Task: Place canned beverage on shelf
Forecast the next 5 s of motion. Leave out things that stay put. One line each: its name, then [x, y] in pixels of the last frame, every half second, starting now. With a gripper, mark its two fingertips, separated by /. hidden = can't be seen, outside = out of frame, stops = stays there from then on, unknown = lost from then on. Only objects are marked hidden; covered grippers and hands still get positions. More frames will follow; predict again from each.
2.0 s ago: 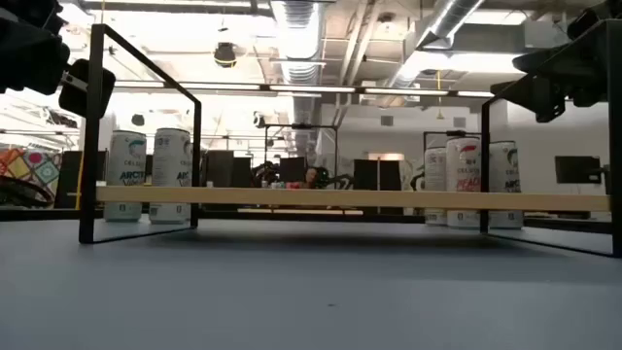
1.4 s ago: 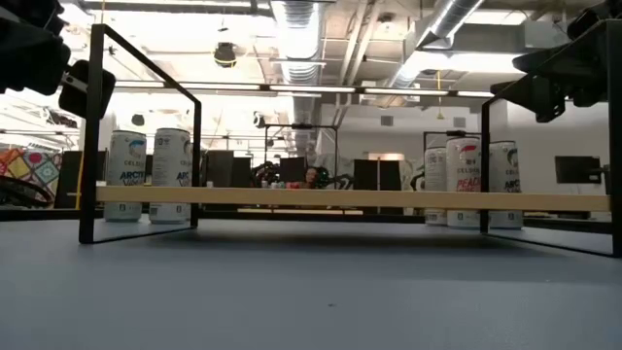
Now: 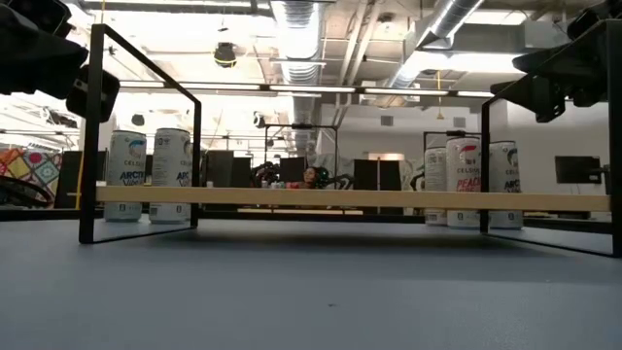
robot's left gripper: [88, 60]/[85, 58] [120, 55]/[119, 53] [152, 83]/[151, 81] [157, 89]/[157, 87] [153, 32]/[152, 24] outside outside outside outside [148, 1]/outside [148, 1]/outside
robot's right gripper: [512, 69]/[492, 93] [512, 33]/[492, 74] outside/[496, 40] [504, 6]/[498, 42] outside/[491, 17] outside outside outside outside outside outside

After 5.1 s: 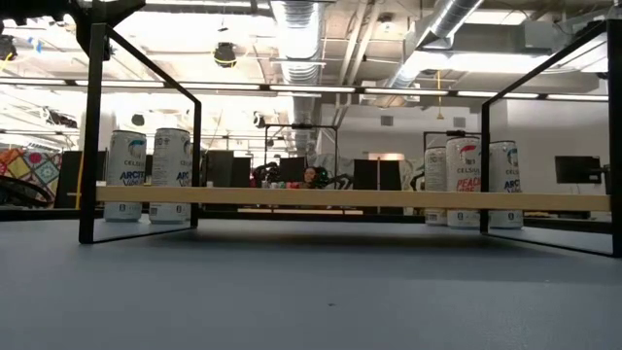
blue and silver Red Bull can: hidden hidden hidden hidden hidden hidden hidden hidden hidden [431, 1] [295, 2]

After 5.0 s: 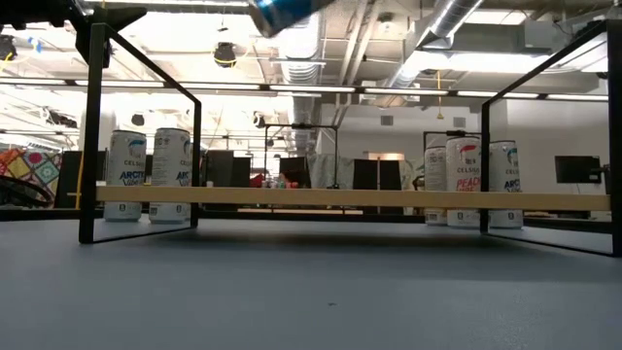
blue and silver Red Bull can: [295, 2] [269, 70] [308, 120] [358, 134] [370, 134] [376, 135] [385, 138] [390, 140] stops
robot's left gripper: [149, 10]/outside [149, 11]/outside [150, 18]/outside [150, 19]/outside [150, 19]/outside stops
robot's right gripper: outside [291, 41]/[294, 51] [323, 86]/[322, 89] [367, 99]/[362, 102] [376, 99]/[369, 103] [385, 99]/[376, 104] [386, 96]/[377, 104] [376, 96]/[369, 103] outside/[390, 18] [407, 28]/[410, 41] [393, 74]/[398, 84]

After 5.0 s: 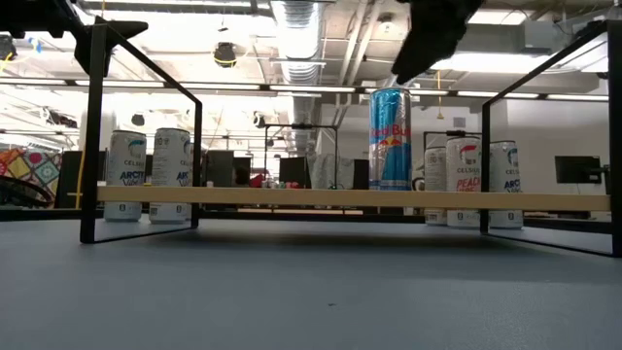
blue and silver Red Bull can: [390, 140] [389, 141] [387, 141] [382, 142] [359, 141] [330, 132] [275, 118] [244, 124] [231, 133] stops
robot's right gripper: [393, 74]/[398, 84] [389, 90]/[394, 98] [382, 106]/[389, 113] [370, 105]/[378, 112] [351, 101]/[359, 110] [325, 80]/[332, 90] [250, 78]/[259, 84] [238, 71]/[247, 81] [226, 87]/[236, 95] [226, 85]/[236, 94] [223, 94]/[235, 103]

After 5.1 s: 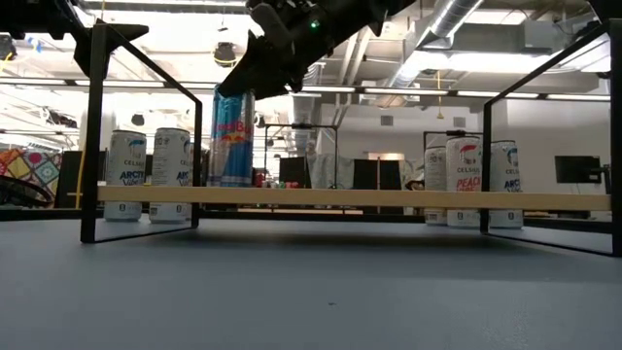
robot's left gripper: [151, 28]/outside [151, 28]/outside [151, 27]/outside [150, 26]/outside [150, 31]/outside [151, 39]/[139, 4] [151, 46]/[140, 12] stops
robot's right gripper: [222, 92]/[234, 103] [218, 87]/[231, 98] outside/[294, 19] outside outside outside outside outside outside outside outside

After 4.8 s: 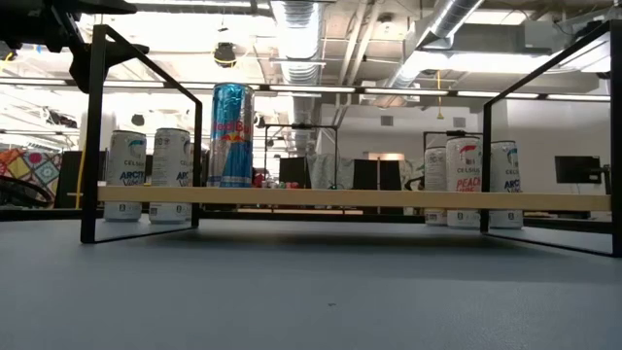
blue and silver Red Bull can: hidden hidden hidden hidden [478, 61] [269, 61] [264, 95] [262, 112] [261, 120] stops
robot's right gripper: outside outside outside outside outside [280, 12]/[286, 33] [279, 41]/[287, 57] [270, 58]/[275, 71] [269, 84]/[275, 93] [261, 81]/[268, 93] [255, 79]/[262, 91]

